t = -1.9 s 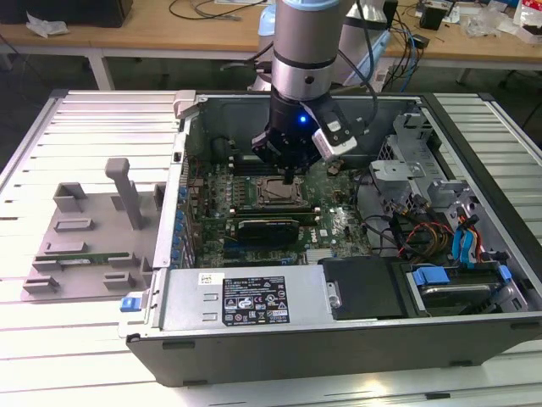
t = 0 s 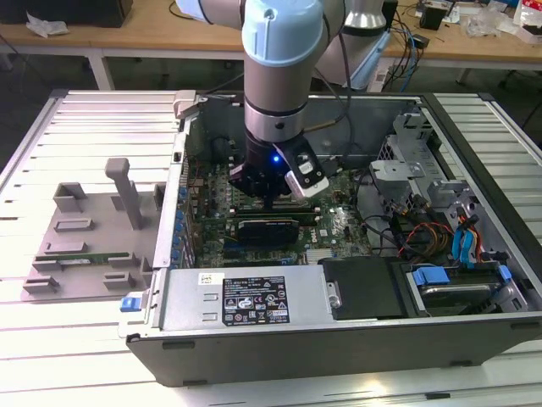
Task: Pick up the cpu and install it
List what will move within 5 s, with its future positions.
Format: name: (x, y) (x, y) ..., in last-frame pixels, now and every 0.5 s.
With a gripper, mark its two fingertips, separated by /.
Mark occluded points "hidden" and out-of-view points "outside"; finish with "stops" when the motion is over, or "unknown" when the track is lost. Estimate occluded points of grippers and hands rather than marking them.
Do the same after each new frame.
metal CPU socket lever: (280, 195) (280, 199) (279, 203) stops
gripper: (267, 207)/(267, 207) (262, 207)/(262, 207) (259, 207)/(259, 207) (257, 208)/(256, 208) (254, 207)/(254, 207) (254, 205)/(253, 205) (254, 205)/(253, 205) (255, 202)/(255, 202) (260, 199)/(259, 199) (272, 196)/(272, 196) (279, 194)/(279, 194)

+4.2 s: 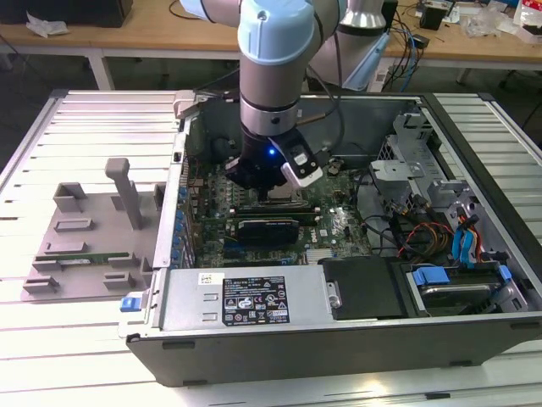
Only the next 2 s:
gripper: (262, 198)/(262, 198) (276, 195)/(275, 195) (281, 194)/(281, 194) (285, 190)/(285, 190) (286, 191)/(286, 191)

